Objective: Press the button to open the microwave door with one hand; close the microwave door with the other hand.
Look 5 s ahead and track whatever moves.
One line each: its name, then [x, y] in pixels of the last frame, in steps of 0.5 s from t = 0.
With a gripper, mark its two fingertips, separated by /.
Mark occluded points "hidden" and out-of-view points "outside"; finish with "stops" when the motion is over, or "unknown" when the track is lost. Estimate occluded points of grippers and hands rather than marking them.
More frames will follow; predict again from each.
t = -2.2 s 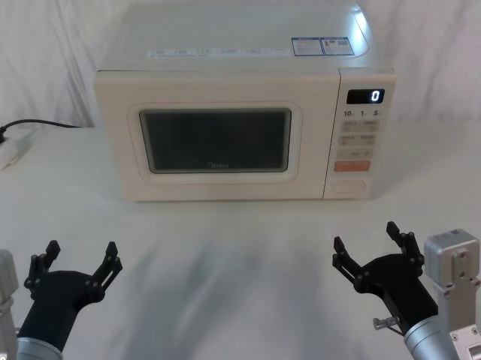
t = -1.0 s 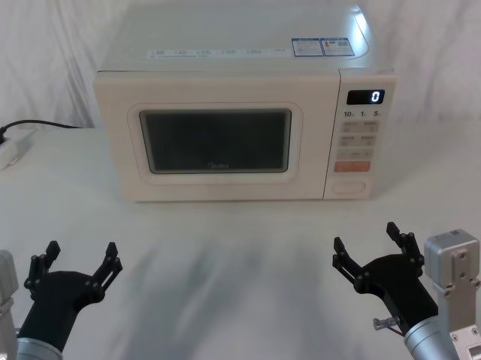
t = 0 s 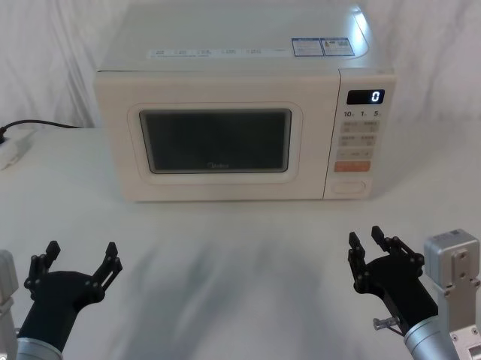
right gripper: [352, 234]/[375, 227] [355, 232]/[372, 227] [357, 230]/[369, 227] [360, 228]/[366, 227] [356, 217]/[362, 216] [352, 208]/[358, 207] [350, 201]/[355, 200] [347, 195]/[352, 195] [345, 191]/[350, 190] [345, 188]/[350, 187] [345, 186]/[351, 186]

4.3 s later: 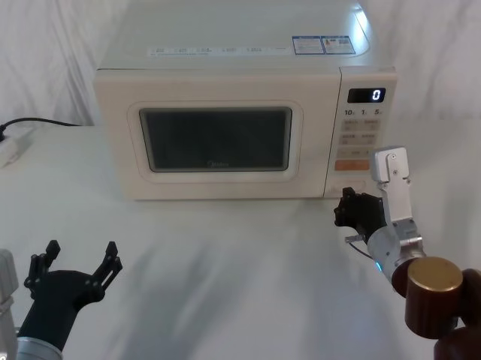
white microwave door: [218, 137] [218, 137] [218, 137] [218, 137] [218, 137] [218, 137] [215, 144] [197, 183] [166, 210] [156, 214] [156, 214]
right gripper: [345, 189]/[350, 188] [345, 187]/[351, 186] [346, 185]/[351, 184] [345, 183]/[350, 182] [343, 183]/[348, 182] [344, 181]/[350, 181] [345, 181]/[350, 181] [346, 180]/[351, 180] [350, 186]/[356, 184] [352, 193]/[359, 192] [367, 198]/[385, 194]

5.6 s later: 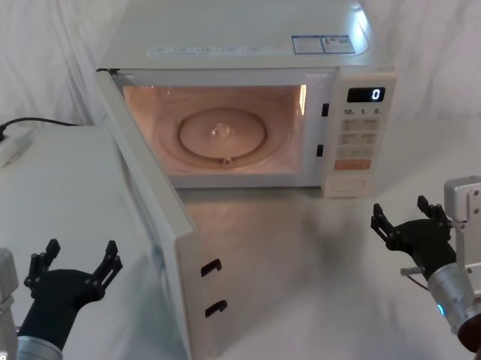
left gripper: [54, 241]/[112, 242] [54, 242]/[112, 243] [54, 242]/[112, 243] [54, 242]/[112, 243] [54, 242]/[112, 243] [54, 242]/[112, 243] [54, 242]/[112, 243] [54, 242]/[112, 243] [55, 242]/[111, 243] [59, 241]/[105, 242] [66, 239]/[94, 240]

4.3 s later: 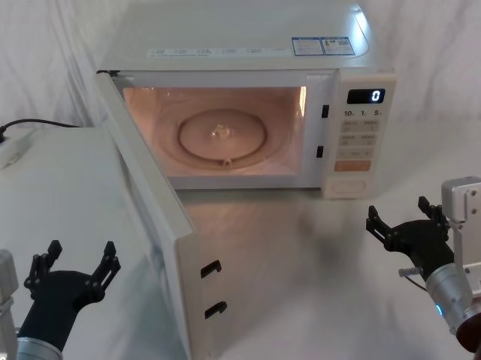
white microwave door: [156, 214] [156, 214] [156, 214] [156, 214] [156, 214] [156, 214] [174, 204] [189, 193] [203, 180] [216, 168] [220, 155]
left gripper: [56, 241]/[110, 243] [63, 240]/[98, 241] [70, 239]/[87, 239] [78, 226]/[84, 226] [88, 198]/[94, 198] [108, 185]/[114, 185] [140, 169]/[146, 169] [162, 154]/[168, 155] [178, 140]/[184, 141] [192, 127]/[198, 128] [201, 114]/[207, 115]

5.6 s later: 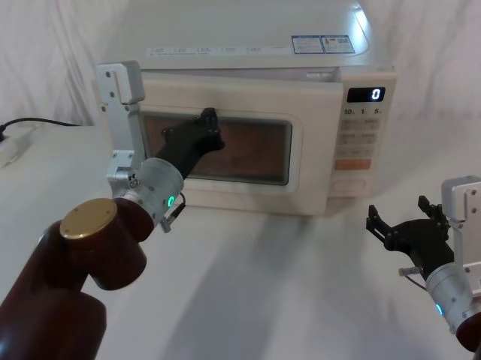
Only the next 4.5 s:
white microwave door: [220, 143] [220, 140] [220, 138] [219, 138] [218, 134] [216, 131] [217, 135] stops
left gripper: [207, 110]/[213, 110] [209, 103]/[215, 103] [209, 100]/[215, 100] [209, 99]/[215, 99] [208, 97]/[214, 97] [204, 94]/[210, 94] [195, 109]/[201, 109] [156, 132]/[176, 133] [106, 164]/[150, 173] [74, 194]/[127, 201]

